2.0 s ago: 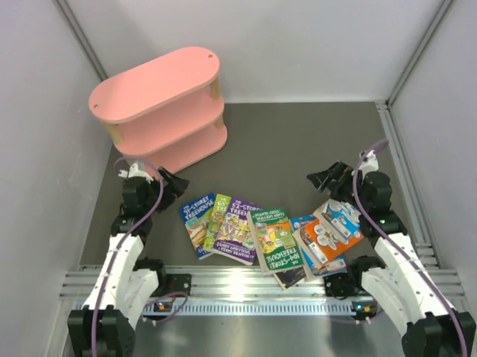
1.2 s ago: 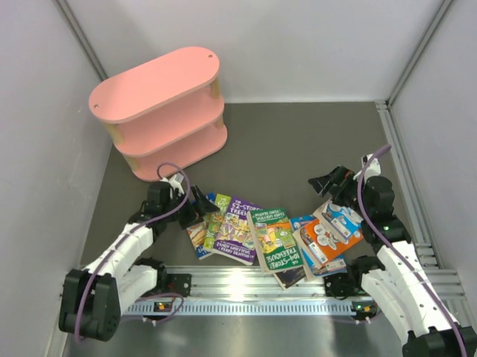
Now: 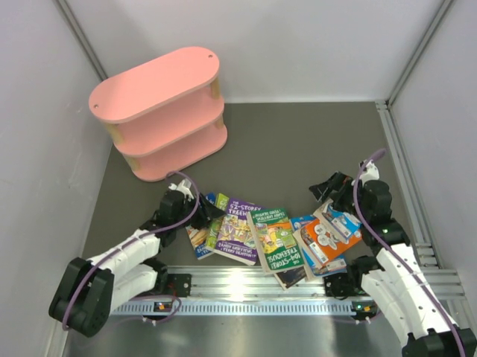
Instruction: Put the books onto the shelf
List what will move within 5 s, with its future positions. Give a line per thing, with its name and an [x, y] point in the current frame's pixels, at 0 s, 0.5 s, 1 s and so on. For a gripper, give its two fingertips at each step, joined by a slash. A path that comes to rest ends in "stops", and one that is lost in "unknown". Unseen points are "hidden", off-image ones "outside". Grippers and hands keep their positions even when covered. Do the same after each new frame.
lime green book: [228, 226] [227, 227] [222, 226] [222, 220] [221, 213] [213, 186] [189, 108] [159, 89] [134, 96] [129, 96] [125, 93]
purple book: [239, 231] [239, 231] [234, 230] [236, 228] [237, 226] [237, 224] [233, 224] stops
robot's left gripper: [218, 218]/[225, 213] [215, 220]/[223, 214] [209, 220]/[218, 212] [203, 217]/[212, 210] [212, 215]/[216, 213] [203, 176]/[207, 173] [184, 98]/[189, 95] [113, 78]/[116, 72] [108, 95]/[111, 89] [102, 94]/[105, 88] [99, 92]/[102, 87]
robot's right gripper: [311, 187]/[329, 194] [310, 188]/[329, 195] [310, 189]/[329, 196] [308, 192]/[327, 199] [307, 194]/[326, 201] [308, 189]/[325, 196] [307, 189]/[324, 196] [307, 192]/[324, 198] [304, 197]/[322, 203] [302, 197]/[320, 203] [301, 195]/[318, 201]

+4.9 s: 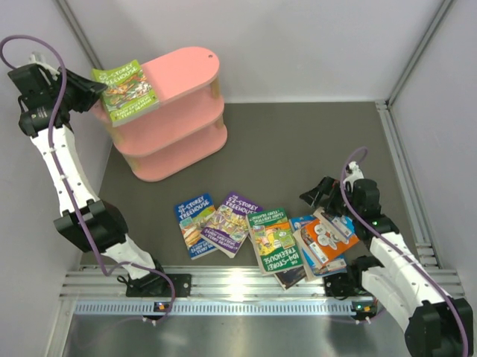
purple book: [232, 224] [232, 224] [232, 224] [232, 224] [232, 224] [232, 224] [232, 224] [233, 225] [240, 229] [245, 229] [246, 213]
dark green book: [275, 241] [275, 241] [275, 241] [275, 241] [275, 241] [275, 241] [275, 241] [275, 241] [285, 243] [290, 241] [290, 241]
black paperback book: [287, 257] [287, 257] [287, 257] [287, 257] [287, 257] [287, 257] [287, 257] [288, 257] [300, 258] [303, 255] [303, 254]
orange book: [328, 237] [328, 237] [328, 237] [328, 237] [328, 237] [328, 237] [328, 237] [328, 237] [339, 237] [343, 235] [344, 235]
light blue book with circles: [346, 212] [346, 212] [346, 212] [346, 212] [346, 212] [346, 212] [346, 212] [346, 212] [353, 208] [359, 207] [359, 207]
medium blue paperback book: [317, 246] [317, 246] [317, 246] [317, 246] [317, 246] [317, 246] [317, 246] [318, 246] [330, 247] stops
robot's left gripper: [101, 92]/[104, 87] [91, 96]/[101, 79] [78, 108]/[95, 86] [69, 115]/[91, 93] [146, 178]/[162, 163] [191, 201]/[211, 192] [204, 220]/[223, 211] [214, 218]/[231, 211] [224, 227]/[229, 225] [228, 231]/[232, 229] [233, 209]/[236, 208]
robot's right gripper: [301, 196]/[318, 202] [300, 195]/[317, 201] [300, 196]/[317, 202] [301, 197]/[318, 202] [280, 210]/[298, 209] [264, 212]/[285, 210] [264, 215]/[286, 213] [264, 215]/[286, 213] [263, 215]/[285, 213] [263, 215]/[286, 213] [267, 211]/[289, 210]

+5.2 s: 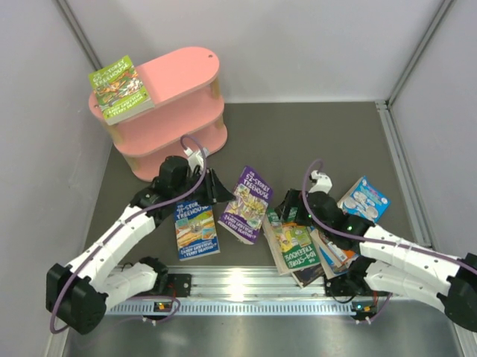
purple book: [246, 205] [218, 123] [174, 70] [124, 52] [114, 67] [116, 78] [118, 85] stops
robot's left gripper: [232, 199]/[235, 198] [223, 127]/[228, 126] [144, 58]/[145, 54] [94, 59]/[94, 54] [90, 77]/[89, 71] [96, 93]/[95, 88] [98, 99]/[98, 93] [96, 97]/[96, 90] [93, 106]/[95, 81] [77, 125]/[89, 99] [144, 174]/[156, 158]
robot's right gripper: [276, 209]/[299, 210] [286, 206]/[308, 211] [287, 208]/[309, 213] [286, 210]/[309, 215] [285, 211]/[308, 215] [285, 212]/[309, 215] [285, 213]/[309, 216] [285, 212]/[309, 216] [285, 213]/[308, 216] [287, 212]/[310, 215] [289, 211]/[313, 214]

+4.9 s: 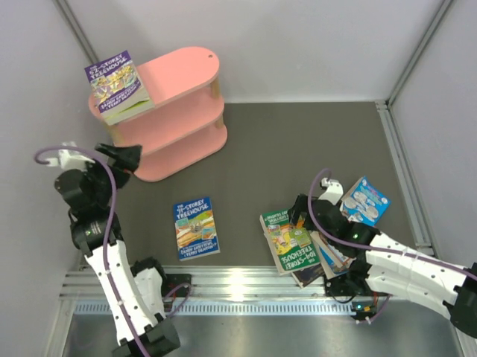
blue 91-Storey Treehouse book: [196, 228] [196, 228] [196, 228] [196, 228] [195, 223] [208, 228] [224, 219] [227, 216] [224, 217] [223, 212] [225, 209]
dark green book: [290, 241] [283, 245] [275, 248] [275, 248] [275, 248] [278, 249] stops
robot's left gripper: [125, 162]/[138, 145] [178, 199]/[197, 185] [169, 221]/[189, 205] [174, 228]/[193, 212] [183, 211]/[198, 195] [191, 220]/[205, 205] [203, 210]/[214, 202] [213, 209]/[217, 207] [222, 215]/[224, 216] [220, 207]/[223, 208] [217, 208]/[222, 208]
robot's right gripper: [289, 211]/[314, 214] [267, 222]/[290, 219] [231, 206]/[252, 201] [206, 215]/[225, 213] [207, 218]/[213, 219] [223, 221]/[225, 221] [239, 210]/[242, 209] [241, 209]/[243, 208] [237, 205]/[239, 204] [238, 198]/[240, 197] [242, 197]/[244, 196]

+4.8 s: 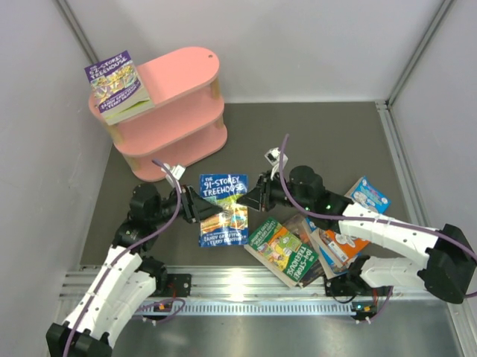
purple book: [117, 85] [117, 85] [117, 85] [117, 85] [117, 85] [113, 84] [111, 84] [109, 84] stops
blue 91-Storey Treehouse book: [224, 210] [228, 209] [222, 192] [181, 103] [146, 45] [112, 50] [110, 57] [110, 65] [110, 73] stops
robot's left gripper: [218, 208]/[223, 208] [218, 209]/[221, 209] [212, 191]/[216, 192] [184, 95]/[191, 96] [138, 50]/[148, 48] [103, 58]/[110, 54] [96, 67]/[97, 62] [102, 74]/[103, 69] [91, 78]/[100, 61] [75, 83]/[92, 66] [76, 95]/[92, 75]
robot's right gripper: [239, 198]/[241, 197] [244, 198]/[246, 197] [242, 195]/[259, 190] [258, 214]/[277, 212] [259, 221]/[277, 219] [256, 221]/[273, 219] [256, 225]/[273, 222] [251, 224]/[268, 221] [249, 223]/[265, 221] stops

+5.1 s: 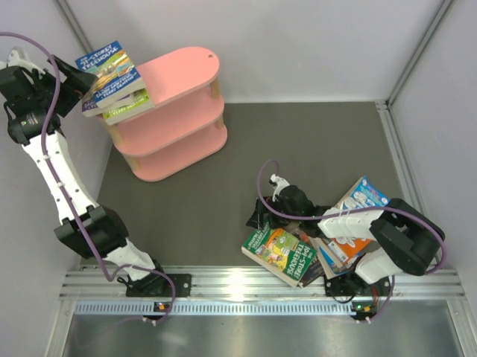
lime green book: [121, 90] [126, 89] [133, 89] stops
purple book: [107, 84] [115, 82] [128, 80] stops
blue 91-Storey Treehouse book: [110, 74] [120, 73] [133, 71] stops
dark green book: [279, 252] [279, 252] [279, 252] [279, 252] [279, 252] [283, 255] [290, 259] [285, 255] [268, 245] [250, 233] [243, 231]
orange book: [344, 235] [344, 235] [344, 235] [344, 235] [344, 235] [346, 234] [350, 231] [352, 229] stops
medium blue paperback book: [333, 245] [333, 245] [333, 245] [333, 245] [333, 245] [336, 244] [342, 244] [345, 243] [347, 243] stops
robot's left gripper: [78, 96]/[94, 77] [95, 89]/[112, 71] [101, 89]/[121, 72] [76, 92]/[99, 71] [108, 97]/[127, 82] [226, 192]/[249, 185] [251, 251]/[272, 247] [273, 261]/[281, 259] [271, 259]/[271, 259] [229, 236]/[229, 236] [226, 237]/[226, 237]
robot's right gripper: [248, 223]/[264, 220] [246, 223]/[261, 220] [244, 222]/[259, 219] [246, 223]/[262, 220] [252, 207]/[271, 202] [270, 219]/[291, 216] [266, 239]/[283, 235] [266, 241]/[280, 237] [271, 242]/[288, 239] [276, 236]/[297, 237] [265, 227]/[283, 232]

